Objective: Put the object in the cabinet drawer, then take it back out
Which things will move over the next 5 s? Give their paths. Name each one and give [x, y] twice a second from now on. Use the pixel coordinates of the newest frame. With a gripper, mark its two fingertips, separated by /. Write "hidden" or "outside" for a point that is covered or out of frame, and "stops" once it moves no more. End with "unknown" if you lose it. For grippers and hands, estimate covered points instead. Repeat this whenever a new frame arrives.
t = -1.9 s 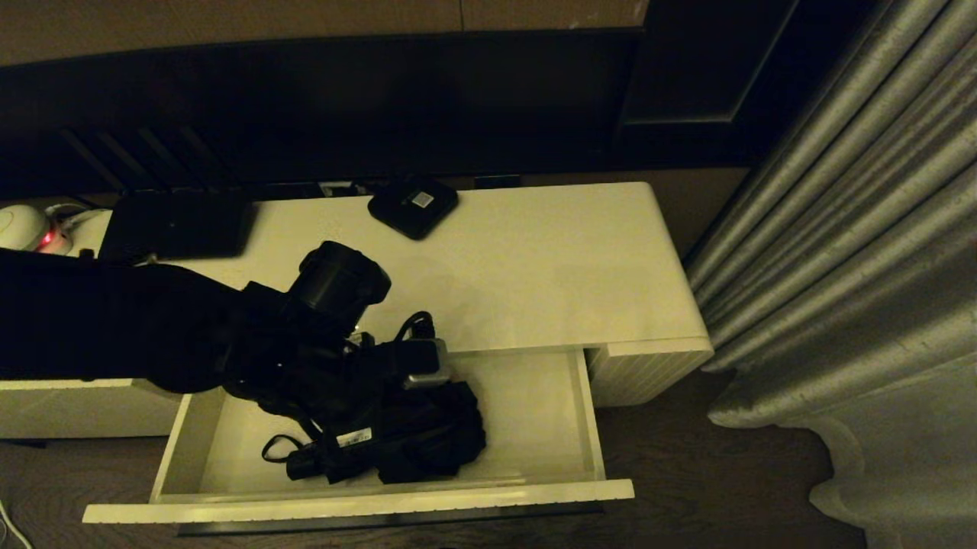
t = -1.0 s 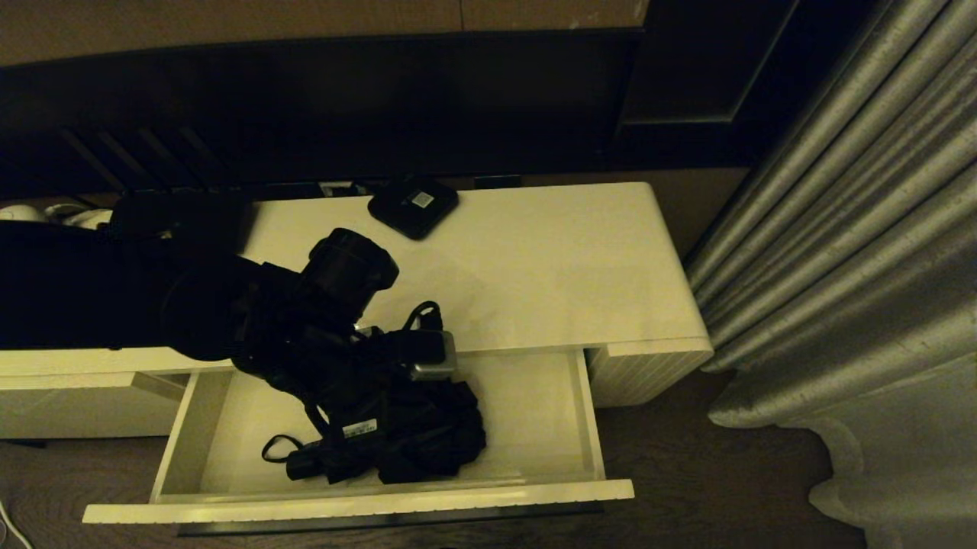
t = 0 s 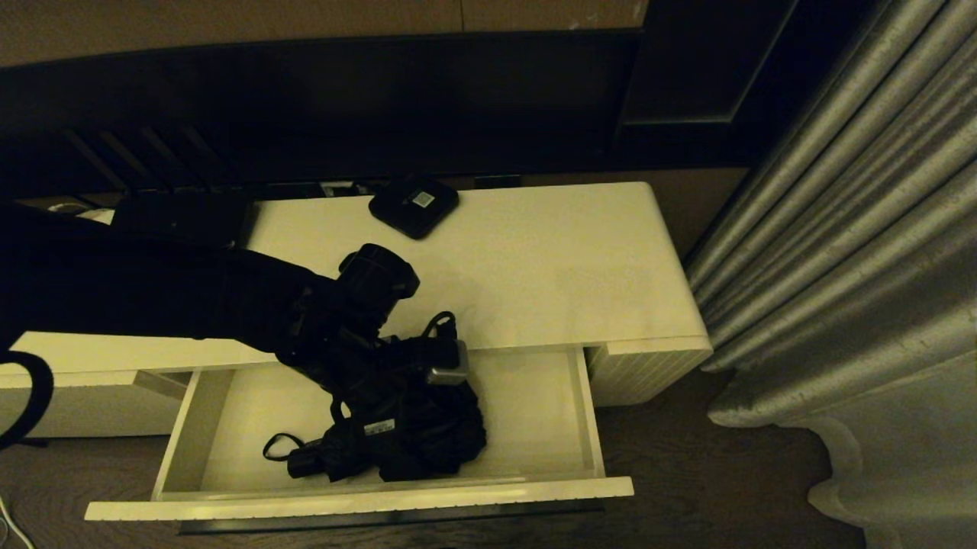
black folding umbrella: [395, 435] [395, 433] [395, 433] [395, 433] [395, 432] [387, 417] [366, 395] [352, 336] [363, 286] [387, 271] [394, 275]
robot's left gripper: [414, 368]/[418, 436] [417, 374]/[420, 440] [418, 383]/[422, 449] [419, 396]/[422, 442] [420, 418]/[420, 420] [414, 409]/[414, 410] [385, 380]/[385, 382] [365, 316]/[365, 318] [362, 278]/[363, 279] [396, 258]/[397, 259] [396, 244]/[406, 287]

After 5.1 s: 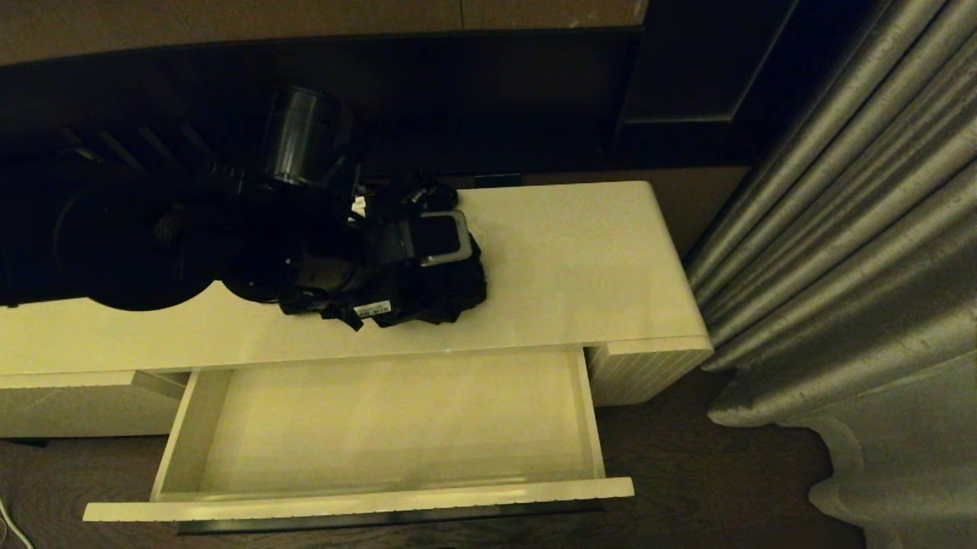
robot's left gripper: [394, 236]/[407, 288] [357, 201]/[382, 277] [304, 240]/[327, 283] [244, 431]/[245, 432] outside outside outside outside outside outside [359, 532]/[360, 532]

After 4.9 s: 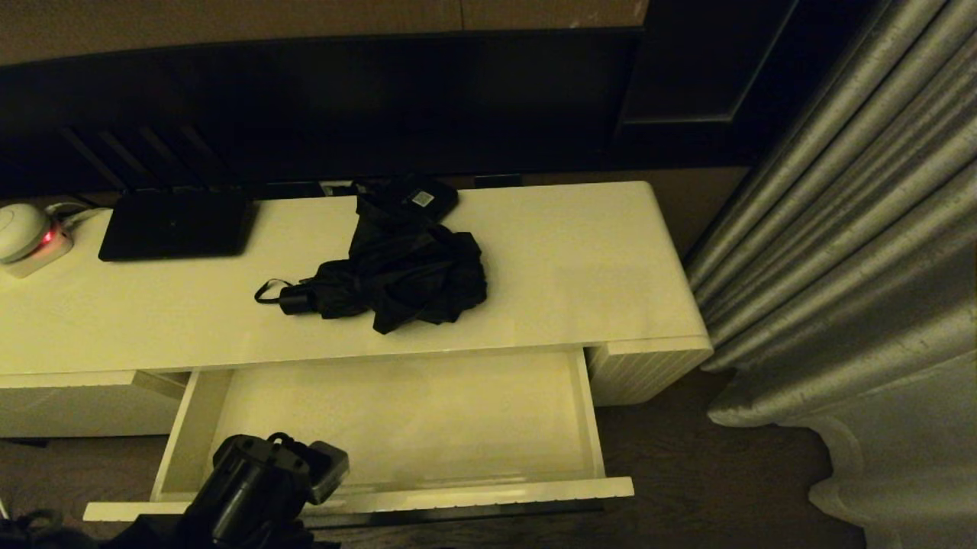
white cabinet drawer: [376, 435] [376, 422] [377, 409] [379, 390] [379, 381] stops
robot's left gripper: [355, 547]/[357, 547] [361, 502]/[362, 502] [372, 463]/[374, 463] [373, 433]/[375, 433] [368, 405]/[369, 405] [362, 388]/[363, 388] [351, 386]/[353, 386] [316, 384]/[317, 384] [223, 380]/[225, 380] outside outside

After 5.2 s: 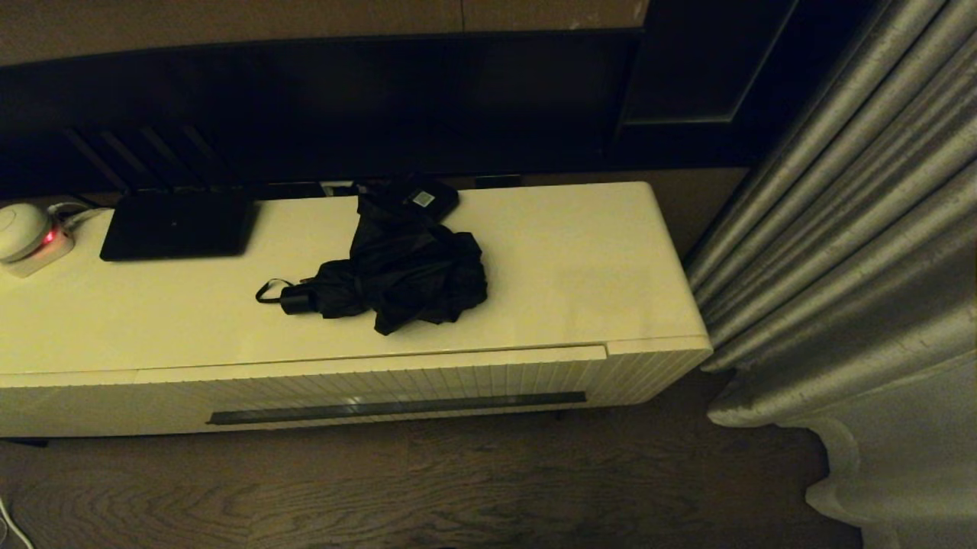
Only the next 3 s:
black folding umbrella: [395, 276] [394, 287] [391, 316] [388, 345] stops
white cabinet drawer: [379, 374] [377, 385] [372, 414] [368, 442] stops

